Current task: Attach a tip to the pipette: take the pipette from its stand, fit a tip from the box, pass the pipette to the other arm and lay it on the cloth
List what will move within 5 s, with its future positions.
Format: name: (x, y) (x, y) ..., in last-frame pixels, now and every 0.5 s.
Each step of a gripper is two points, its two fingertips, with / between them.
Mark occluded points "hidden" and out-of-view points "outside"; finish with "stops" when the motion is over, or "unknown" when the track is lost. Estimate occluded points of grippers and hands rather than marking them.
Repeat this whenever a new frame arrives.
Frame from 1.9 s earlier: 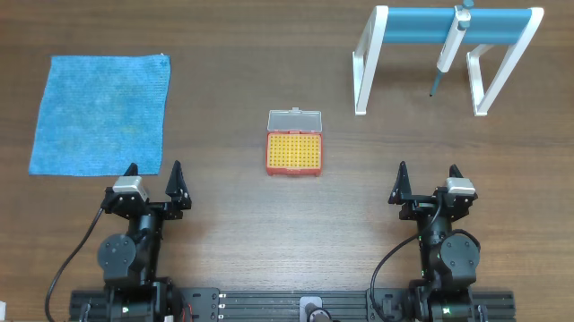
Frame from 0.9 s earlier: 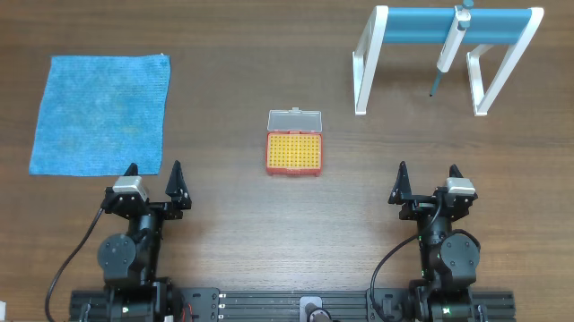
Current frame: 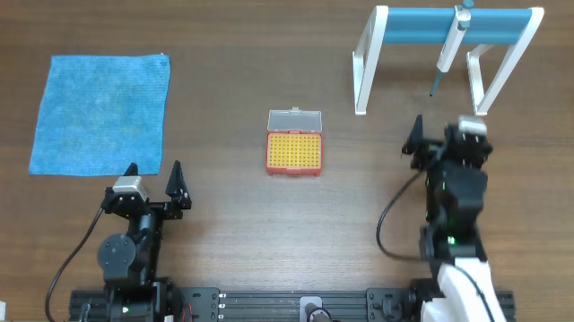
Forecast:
white and blue pipette: (452, 45) (452, 45) (452, 44) (451, 43) (450, 42) (450, 55) (372, 117) (305, 124) (289, 120) stops
right gripper: (420, 115)/(468, 118) (422, 65)/(469, 67) (420, 55)/(465, 58) (433, 53)/(458, 55) (438, 51)/(455, 53) (434, 56)/(456, 62) (352, 117)/(375, 118) (290, 128)/(313, 126) (276, 126)/(298, 124) stops

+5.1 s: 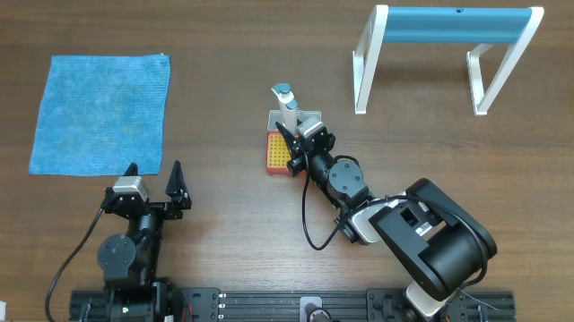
white and blue pipette: (289, 117) (287, 115) (288, 116) (288, 118) (288, 119) (288, 118) (288, 116) (290, 112) (294, 97) (305, 93) (310, 94)
yellow pipette tip: hidden hidden hidden hidden hidden hidden hidden hidden hidden (309, 176) (297, 181)
left gripper: (134, 164)/(177, 161) (134, 164)/(177, 161) (134, 164)/(177, 161) (134, 164)/(177, 161) (134, 164)/(177, 161) (134, 164)/(177, 161) (134, 164)/(177, 161) (134, 164)/(177, 161) (134, 164)/(177, 161) (134, 164)/(177, 161) (184, 160)/(176, 168)
right gripper: (275, 123)/(298, 120) (274, 121)/(296, 118) (275, 121)/(297, 118) (275, 123)/(297, 120) (275, 126)/(297, 122) (276, 125)/(297, 122) (275, 123)/(297, 120) (278, 120)/(300, 116) (288, 118)/(306, 109) (290, 117)/(315, 113) (290, 116)/(312, 118)

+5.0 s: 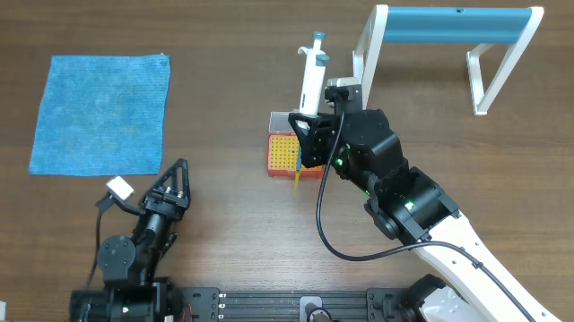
white and blue pipette: (310, 94) (294, 111) (286, 117) (283, 117) (259, 115) (166, 112) (108, 107) (102, 104) stops
yellow pipette tip: (297, 181) (290, 199) (286, 206) (283, 206) (262, 205) (180, 199) (131, 196) hidden hidden hidden hidden
left gripper: (184, 160)/(176, 168) (210, 117)/(207, 125) (264, 100)/(262, 106) (292, 100)/(290, 104) (271, 99)/(271, 101) (167, 97)/(177, 99) (101, 93)/(118, 93) (93, 85)/(111, 85) (87, 86)/(105, 86) (88, 88)/(108, 88) (85, 91)/(116, 91)
right gripper: (290, 116)/(312, 118) (275, 134)/(287, 137) (269, 141)/(277, 144) (262, 149)/(272, 148) (263, 154)/(275, 150) (303, 131)/(315, 133) (332, 127)/(342, 131) (341, 145)/(349, 145) (343, 140)/(351, 142) stops

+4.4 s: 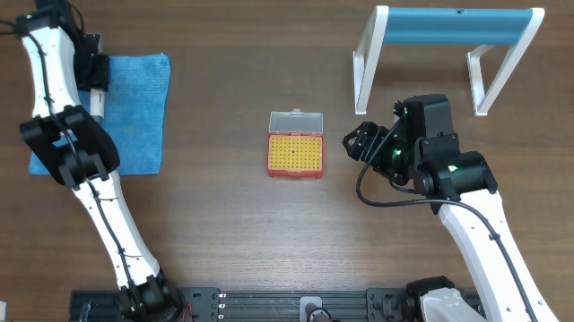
left gripper: (89, 87)/(107, 87) (86, 91)/(115, 91) (83, 94)/(123, 94) (71, 84)/(113, 82) (43, 51)/(77, 46) (59, 174)/(94, 159) outside outside (114, 140)/(175, 157) (129, 143)/(186, 157) (136, 156)/(186, 160)
right gripper: (343, 140)/(351, 142) (344, 138)/(351, 140) (344, 135)/(352, 138) (346, 128)/(354, 134) (349, 116)/(357, 127) (401, 149)/(447, 155) (421, 197)/(480, 196) (417, 209)/(475, 208) (412, 220)/(471, 220) (411, 224)/(469, 224) (411, 224)/(469, 224)

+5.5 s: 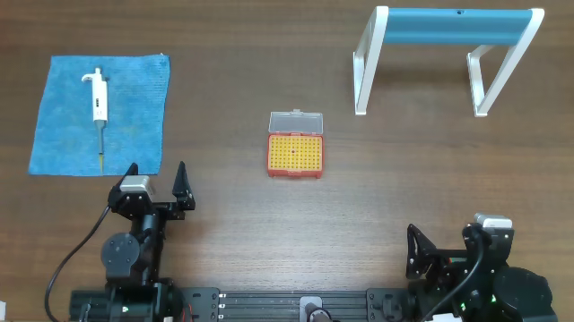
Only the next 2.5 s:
right gripper: (411, 224)/(469, 224) (411, 224)/(469, 224) (419, 144)/(487, 139) (396, 159)/(451, 154) (390, 165)/(441, 161) (390, 165)/(441, 161)

